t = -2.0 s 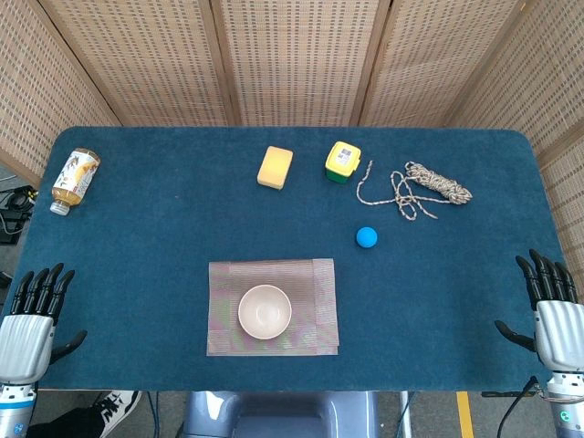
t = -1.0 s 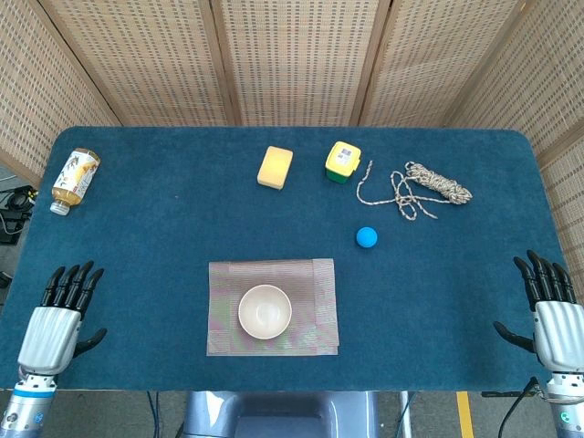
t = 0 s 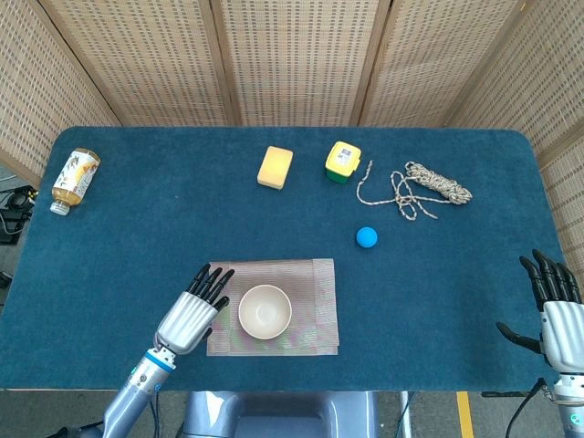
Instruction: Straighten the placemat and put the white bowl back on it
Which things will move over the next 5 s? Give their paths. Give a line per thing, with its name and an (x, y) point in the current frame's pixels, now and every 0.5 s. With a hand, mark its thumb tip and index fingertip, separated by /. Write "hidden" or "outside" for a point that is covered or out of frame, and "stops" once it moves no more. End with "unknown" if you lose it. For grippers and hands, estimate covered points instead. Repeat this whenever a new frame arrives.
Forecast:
white bowl: (265, 311) (265, 311) (268, 310) (246, 292) (195, 267) (130, 258) (105, 262) (100, 267) stops
left robot hand: (211, 330)/(227, 299) (236, 327)/(252, 302) (245, 324)/(257, 305) (225, 308)/(234, 292) (174, 286)/(181, 268) (113, 281)/(116, 269) (92, 286)/(94, 269) (90, 290)/(92, 254) (102, 304)/(109, 248) (151, 328)/(170, 272) (193, 344)/(218, 295)
right robot hand: (498, 324)/(521, 258) (500, 323)/(523, 257) (499, 323)/(522, 256) (499, 323)/(522, 257) (497, 324)/(519, 258) (492, 326)/(512, 260) (490, 327)/(508, 260) (489, 327)/(508, 260) (490, 327)/(508, 260) (493, 326)/(512, 259) (495, 326)/(516, 259)

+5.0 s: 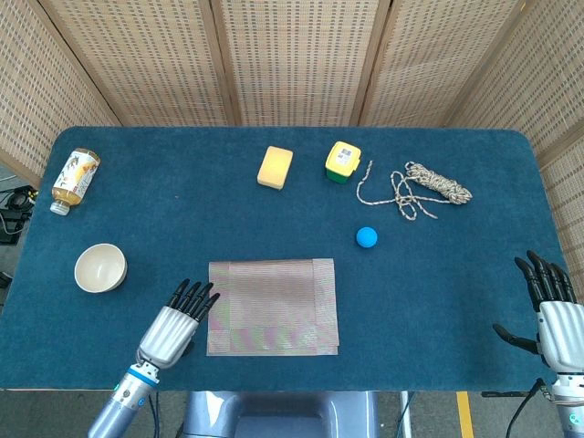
brown woven placemat: (272, 308) (272, 308) (272, 308) (272, 307) (273, 307) (274, 305) (276, 304) (275, 305) (274, 305) (272, 303) (270, 294)
left robot hand: (193, 344)/(218, 295) (211, 351)/(237, 306) (215, 351)/(239, 310) (215, 351)/(238, 310) (215, 351)/(237, 309) (219, 345)/(240, 308) (222, 340)/(241, 307) (225, 330)/(238, 306) (225, 321)/(235, 300) (221, 299)/(230, 280) (215, 242)/(217, 231)
right robot hand: (495, 326)/(516, 259) (497, 325)/(519, 258) (497, 326)/(520, 258) (496, 326)/(519, 259) (495, 326)/(517, 259) (495, 326)/(517, 259) (493, 327)/(514, 260) (494, 327)/(516, 259) (493, 326)/(513, 259) (497, 322)/(518, 256) (503, 316)/(527, 251)

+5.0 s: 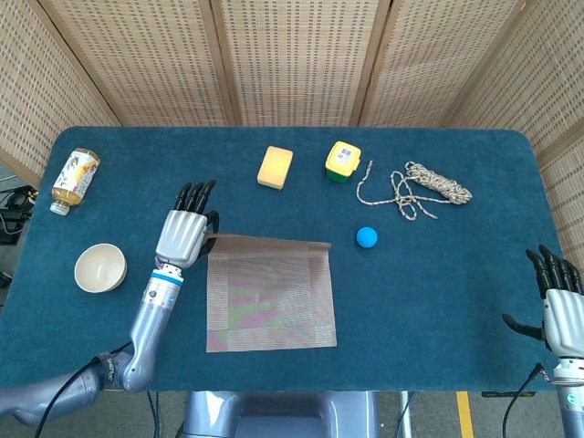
brown woven placemat: (270, 293) (259, 282) (256, 261) (256, 256) stops
left robot hand: (214, 238)/(216, 228) (196, 220)/(197, 209) (188, 221)/(187, 170) (160, 243)/(154, 182) (113, 297)/(100, 234) (94, 311)/(77, 248) (92, 312)/(74, 248) stops
right robot hand: (504, 316)/(527, 251) (505, 316)/(528, 252) (500, 318)/(520, 254) (491, 322)/(507, 258) (474, 328)/(482, 265) (434, 329)/(433, 266) (367, 332)/(356, 270) (341, 335)/(325, 277) (331, 334)/(319, 277) (326, 334)/(316, 278) (320, 329)/(313, 273)

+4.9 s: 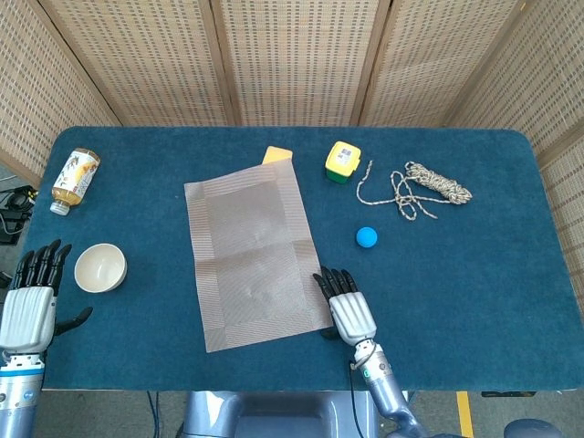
brown woven placemat: (256, 255) (255, 254) (254, 253) (254, 253) (254, 253) (254, 253) (254, 253) (264, 261) (297, 283) (343, 285) (372, 291)
blue ball: (367, 237) (367, 237) (367, 237) (367, 237) (367, 237) (367, 237) (367, 237) (367, 237) (370, 236) (383, 227) (395, 222)
left robot hand: (91, 308)/(70, 245) (94, 310)/(74, 246) (93, 309)/(73, 245) (94, 308)/(74, 245) (95, 308)/(75, 245) (96, 308)/(76, 245) (96, 308)/(76, 245) (97, 309)/(77, 245) (101, 311)/(83, 248) (103, 313)/(86, 250) (105, 314)/(89, 251)
right robot hand: (321, 331)/(314, 275) (315, 321)/(312, 268) (312, 314)/(313, 284) (311, 307)/(313, 295) (315, 313)/(315, 301) (318, 315)/(318, 306) (318, 315)/(319, 307) (338, 316)/(341, 310) (382, 315)/(387, 311) (438, 293)/(444, 290) (483, 284)/(499, 254)

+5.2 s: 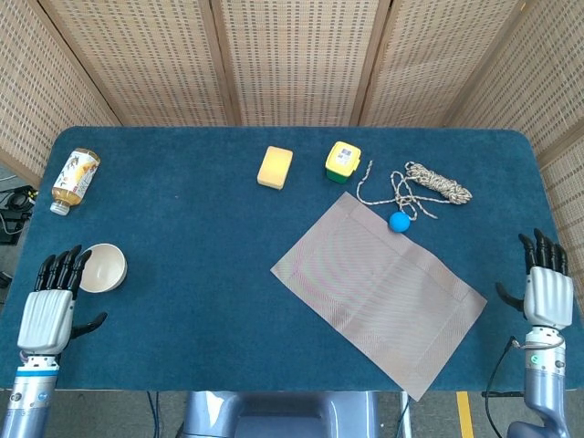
brown woven placemat: (379, 294) (379, 294) (379, 294) (379, 294) (379, 294) (379, 294) (379, 294) (379, 294) (381, 294) (380, 293) (366, 292)
left robot hand: (106, 314)/(90, 251) (116, 309)/(105, 247) (169, 287)/(179, 226) (224, 274)/(245, 224) (268, 269)/(290, 232) (277, 271)/(301, 237) (285, 273)/(308, 240) (292, 273)/(310, 247) (292, 273)/(306, 256) (285, 273)/(298, 257) (272, 277)/(286, 261)
right robot hand: (498, 285)/(520, 235) (515, 287)/(557, 232) (512, 293)/(557, 233) (514, 295)/(562, 235) (516, 295)/(567, 235) (519, 295)/(572, 235) (517, 296)/(570, 235) (516, 296)/(568, 236) (514, 297)/(565, 237) (510, 300)/(560, 239) (505, 303)/(552, 241)

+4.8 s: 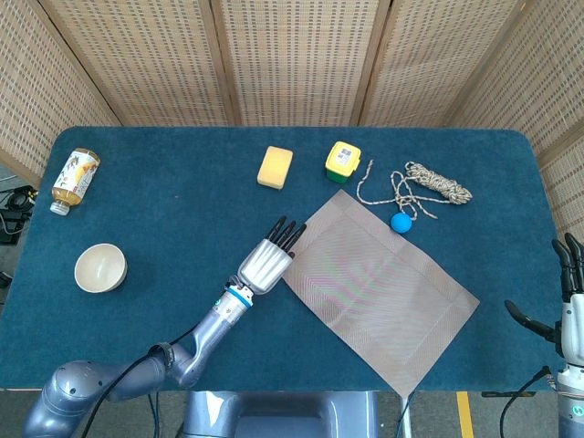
brown woven placemat: (374, 292) (354, 293) (323, 303) (303, 313) (302, 321) (300, 325) stops
left robot hand: (279, 271)/(293, 255) (261, 285)/(275, 270) (232, 316)/(245, 304) (217, 343)/(230, 334) (223, 361)/(235, 354) (225, 371)/(237, 366) (220, 371)/(252, 351) (173, 359)/(210, 316) (110, 327)/(135, 278) (82, 310)/(94, 272) (92, 304)/(97, 276)
right robot hand: (506, 302)/(554, 241) (504, 304)/(550, 242) (497, 307)/(540, 245) (493, 309)/(534, 247) (494, 308)/(535, 247) (494, 308)/(535, 247) (491, 310)/(532, 249) (483, 315)/(516, 254) (474, 320)/(503, 258) (470, 322)/(496, 259) (470, 322)/(495, 259)

